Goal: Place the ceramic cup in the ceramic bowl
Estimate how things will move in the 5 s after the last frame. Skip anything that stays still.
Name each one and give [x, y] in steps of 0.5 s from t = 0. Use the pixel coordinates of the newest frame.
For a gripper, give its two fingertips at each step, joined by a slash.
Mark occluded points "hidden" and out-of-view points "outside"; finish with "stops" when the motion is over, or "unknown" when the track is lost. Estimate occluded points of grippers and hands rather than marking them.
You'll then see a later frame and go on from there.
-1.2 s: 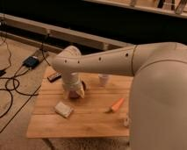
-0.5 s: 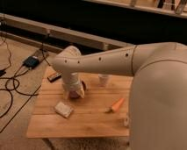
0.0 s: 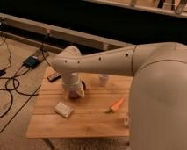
robot's right gripper: [66, 99]/[84, 97] [66, 99]/[84, 97] [66, 99]/[84, 97] [66, 99]/[84, 97] [66, 98]/[84, 96] [77, 89]/[94, 89] [88, 82]/[104, 82] [91, 77]/[106, 76] [89, 76]/[103, 75] [90, 78]/[100, 77] [96, 75]/[97, 75]

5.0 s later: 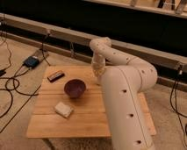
white ceramic cup: [103, 77] [96, 74] [90, 71] [79, 74] hidden hidden hidden [73, 86] stops
robot's right gripper: [96, 75]/[97, 75] [92, 72]/[93, 72] [81, 73]/[82, 72] [74, 78]/[75, 78] [69, 86]/[70, 85] [69, 87]/[70, 87] [64, 91]/[74, 86] [62, 93]/[78, 85] [62, 93]/[78, 85] [61, 90]/[78, 82] [64, 82]/[82, 74]

